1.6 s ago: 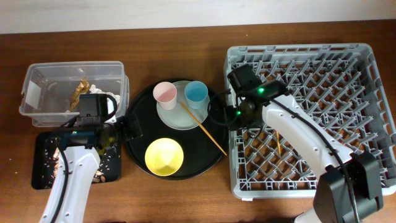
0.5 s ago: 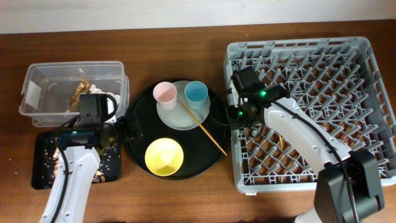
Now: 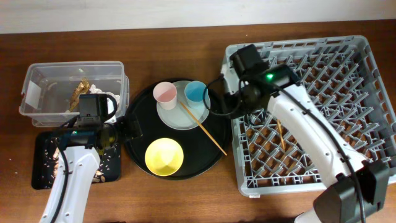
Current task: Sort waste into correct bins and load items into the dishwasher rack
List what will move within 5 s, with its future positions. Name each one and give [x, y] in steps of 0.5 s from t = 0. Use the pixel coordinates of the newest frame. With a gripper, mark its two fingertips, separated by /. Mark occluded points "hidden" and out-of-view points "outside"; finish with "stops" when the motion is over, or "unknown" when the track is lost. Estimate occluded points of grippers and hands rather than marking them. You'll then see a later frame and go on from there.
wooden chopstick: [203, 128] [203, 128] [203, 128] [202, 129] [201, 130] [201, 130] [201, 130] [201, 132] [191, 136] [183, 139] [183, 139]
robot's right gripper: [223, 113]/[230, 112] [207, 135]/[220, 127] [206, 140]/[217, 133] [201, 145]/[209, 139] [200, 138]/[205, 135] [196, 136]/[204, 132] [201, 139]/[210, 135] [203, 140]/[207, 139] [199, 139]/[201, 139] [227, 122]/[232, 121] [185, 137]/[197, 138]

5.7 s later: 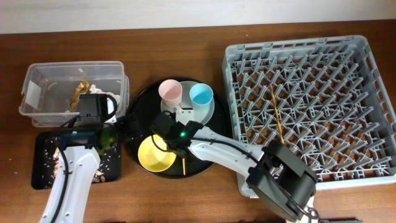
blue cup: [201, 97] [201, 97] [204, 96] [203, 95] [203, 95] [203, 95] hidden hidden hidden [197, 73] [227, 70]
wooden chopstick: [183, 139] [187, 136] [194, 126] hidden [275, 111] [277, 116] stops
robot's right gripper: [180, 140]/[188, 141] [189, 141]/[189, 141] [207, 124]/[207, 124] [272, 106]/[272, 106] [279, 105]/[282, 105] [266, 108]/[277, 108] [192, 97]/[201, 92] [191, 105]/[199, 99] [197, 105]/[200, 102] [193, 91]/[194, 91] [241, 64]/[241, 64]

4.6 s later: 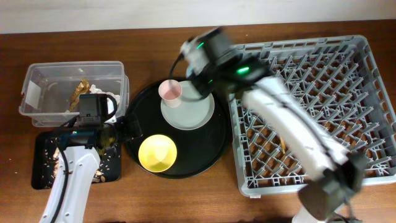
pink cup: [170, 94] [170, 94] [170, 94] [170, 94] [170, 94] [170, 94] [170, 94] hidden hidden [217, 98] [237, 110]
blue cup: [197, 73] [235, 69] [239, 77] [244, 86] [248, 92] stops
robot's right gripper: [197, 74]/[197, 74] [243, 69]/[243, 69] [242, 77]/[242, 77] [254, 92]/[255, 93] [270, 78]/[274, 81] [182, 91]/[190, 84] [165, 103]/[171, 96] [163, 107]/[167, 104] [169, 110]/[169, 110] [227, 96]/[227, 96] [247, 109]/[247, 109]

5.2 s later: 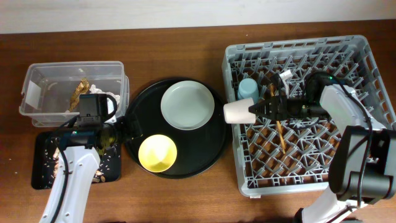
pink cup: [239, 111] [252, 104] [254, 117] [255, 123] stops
yellow bowl: [158, 153] [158, 153] [158, 153] [158, 153] [158, 153] [158, 153] [157, 153] [159, 152] [175, 150] [209, 123] [243, 95]
robot's left gripper: [109, 135]/[138, 125] [109, 135]/[138, 125] [109, 135]/[138, 125] [109, 135]/[138, 125] [109, 135]/[138, 125] [109, 135]/[138, 124] [38, 148]/[70, 133] [64, 143]/[96, 130] stops
robot's right gripper: [250, 110]/[250, 110] [253, 123]/[253, 123] [263, 123]/[265, 124] [245, 124]/[251, 122] [175, 157]/[180, 153] [165, 161]/[170, 156] [154, 157]/[159, 152] [147, 177]/[153, 168] [162, 168]/[162, 168] [248, 131]/[248, 131] [266, 59]/[266, 59]

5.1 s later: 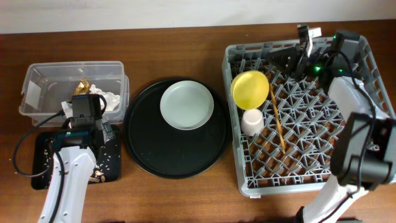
yellow bowl: [250, 90] [252, 92] [252, 92] [252, 92] [252, 92] [252, 92] [252, 92] [257, 83] [269, 63] [276, 60] [282, 67]
robot's right gripper: [267, 56]/[267, 56] [277, 35]/[277, 35] [283, 49]/[284, 50] [238, 85]/[247, 83] [223, 102]/[232, 99] [227, 100]/[236, 97] [232, 101]/[235, 100] [239, 68]/[239, 68] [283, 43]/[283, 43] [278, 58]/[278, 58] [308, 63]/[303, 72]

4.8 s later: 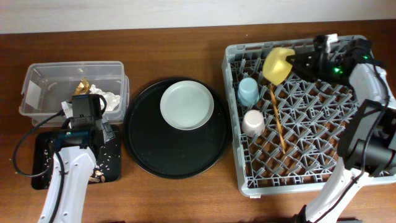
pale grey plate: [187, 105] [187, 105] [187, 105] [187, 105] [181, 117] [177, 123] [177, 126] [178, 129] [238, 98] [275, 87] [288, 94]
yellow bowl: [278, 66] [287, 69] [291, 72] [290, 74] [290, 74] [290, 74] [290, 74] [290, 74] hidden hidden hidden
robot's right gripper: [289, 58]/[286, 63] [327, 74]/[327, 85] [258, 76]/[274, 74] [196, 99]/[212, 95] [174, 133]/[176, 133] [179, 126]/[186, 123] [199, 122]/[208, 119] [202, 122]/[202, 122] [262, 73]/[262, 73] [323, 69]/[324, 69] [316, 81]/[316, 81]

